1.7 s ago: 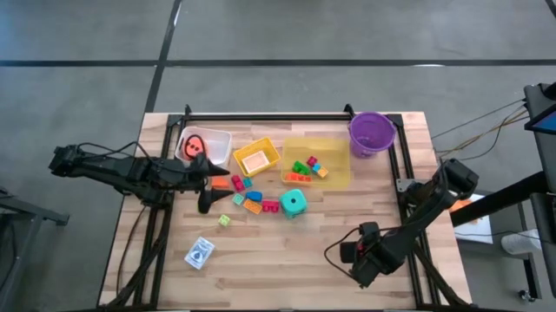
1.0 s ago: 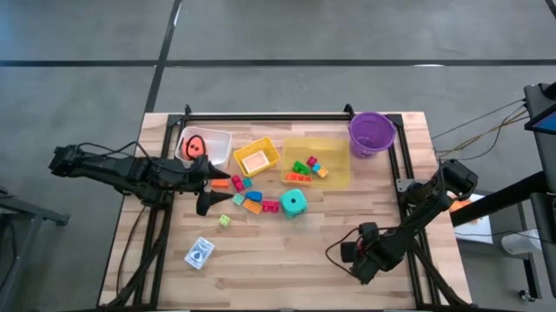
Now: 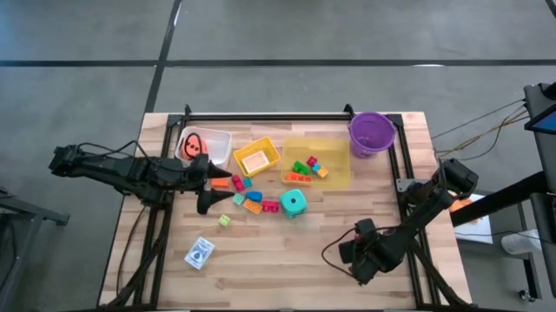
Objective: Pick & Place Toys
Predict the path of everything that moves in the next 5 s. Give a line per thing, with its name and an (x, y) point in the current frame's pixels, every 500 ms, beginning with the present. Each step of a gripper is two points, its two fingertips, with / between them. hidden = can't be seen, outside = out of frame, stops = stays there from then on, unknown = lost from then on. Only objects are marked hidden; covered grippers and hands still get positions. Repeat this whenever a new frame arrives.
purple bucket: (371, 134) (371, 134) (371, 134) (371, 134) (372, 133) (378, 130) (382, 127) (379, 127) stops
pink arch brick: hidden hidden hidden hidden hidden hidden (322, 155) (324, 160) (326, 166) (327, 174) (328, 176)
robot's right gripper: (357, 243)/(366, 241) (345, 214)/(353, 209) (330, 175)/(336, 169) (316, 157)/(321, 151) (323, 154)/(328, 149) (325, 162)/(330, 157) (318, 158)/(323, 151) (325, 162)/(328, 154) (327, 173)/(328, 165) (328, 181)/(327, 174) (329, 183)/(328, 175)

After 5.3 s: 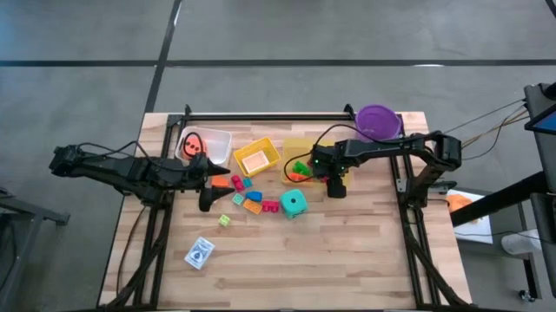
robot's left gripper: (231, 172)/(235, 190) (231, 172)/(235, 190) (231, 172)/(235, 190) (231, 172)/(235, 189) (237, 187)/(238, 205) (206, 195)/(217, 209) (197, 210)/(211, 224) (195, 218)/(208, 234) (199, 238)/(210, 255) (193, 244)/(207, 259) (195, 242)/(208, 257)
robot's right gripper: (328, 183)/(328, 175) (328, 184)/(328, 176) (327, 186)/(329, 174) (325, 178)/(328, 165) (317, 171)/(321, 157) (305, 197)/(311, 182) (302, 219)/(310, 204) (301, 222)/(310, 207) (302, 222)/(310, 207) (302, 225)/(310, 210) (303, 227)/(310, 212)

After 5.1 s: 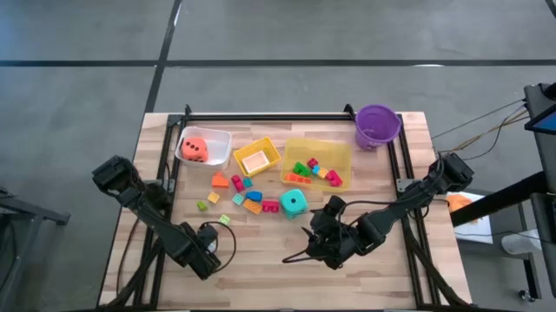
blue and white card deck: (201, 251) (201, 250) (202, 249) (210, 241) (224, 217) (237, 190) (247, 169) (254, 157) stops
robot's left gripper: (196, 242)/(209, 258) (198, 243)/(208, 256) (201, 243)/(211, 255) (205, 240)/(216, 252) (221, 216)/(232, 226) (235, 180)/(246, 190) (243, 156)/(254, 166) (248, 145)/(257, 156) (250, 147)/(257, 159) (253, 151)/(259, 163) (253, 155)/(258, 168)

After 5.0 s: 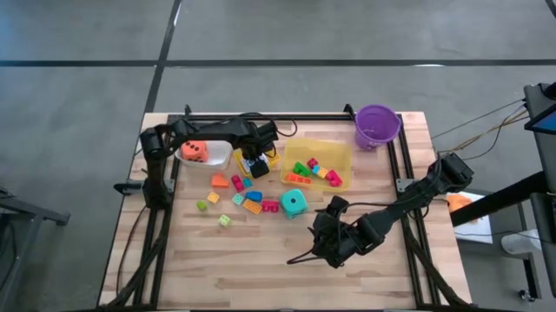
robot's left gripper: (253, 155)/(258, 168) (252, 155)/(259, 169) (251, 154)/(258, 169) (249, 153)/(258, 170) (243, 145)/(254, 161) (231, 157)/(244, 173) (227, 158)/(240, 174) (226, 158)/(238, 174) (222, 160)/(235, 176) stops
robot's right gripper: (309, 227)/(315, 211) (309, 228)/(315, 212) (310, 229)/(316, 213) (310, 229)/(316, 213) (307, 227)/(311, 211) (302, 215)/(303, 200) (297, 220)/(298, 204) (305, 219)/(305, 203) (303, 228)/(299, 207) (298, 227)/(292, 206) (296, 216)/(291, 198)

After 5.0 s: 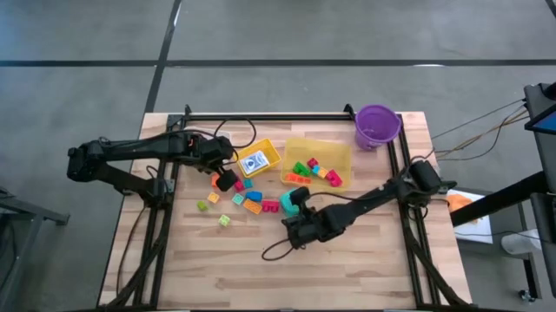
large teal die: (293, 203) (292, 201) (293, 205) (294, 219) (290, 228) (284, 230) (277, 231) (269, 235) (266, 234) stops
robot's left gripper: (221, 160)/(233, 176) (220, 160)/(233, 177) (219, 160)/(232, 177) (219, 160)/(231, 177) (237, 189)/(246, 202) (245, 188)/(248, 208) (248, 212)/(242, 238) (252, 215)/(247, 238) (258, 216)/(254, 237) (261, 222)/(253, 245) (261, 220)/(255, 241)
robot's right gripper: (296, 216)/(291, 198) (296, 209)/(293, 199) (296, 212)/(293, 203) (299, 234)/(296, 225) (293, 235)/(292, 227) (288, 235)/(288, 226) (283, 240)/(283, 230) (277, 242)/(277, 234) (275, 241)/(275, 233) (272, 239)/(272, 232) (269, 237)/(269, 231)

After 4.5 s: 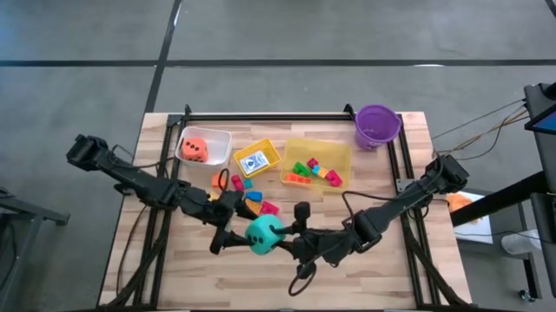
large teal die: (264, 234) (264, 235) (264, 235) (264, 236) (265, 236) (265, 224) (251, 203) (237, 182) (228, 172) (227, 187) (227, 203)
robot's left gripper: (261, 222)/(253, 245) (261, 220)/(255, 241) (259, 230)/(255, 240) (259, 228)/(256, 238) (259, 227)/(257, 235) (257, 218)/(257, 225) (247, 193)/(248, 198) (227, 170)/(229, 172) (222, 165)/(223, 166) (225, 183)/(225, 183) (224, 195)/(224, 195)
robot's right gripper: (272, 239)/(272, 232) (269, 237)/(269, 231) (269, 237)/(269, 231) (270, 240)/(269, 230) (270, 245)/(269, 223) (272, 244)/(272, 220) (280, 241)/(281, 218) (284, 241)/(287, 218) stops

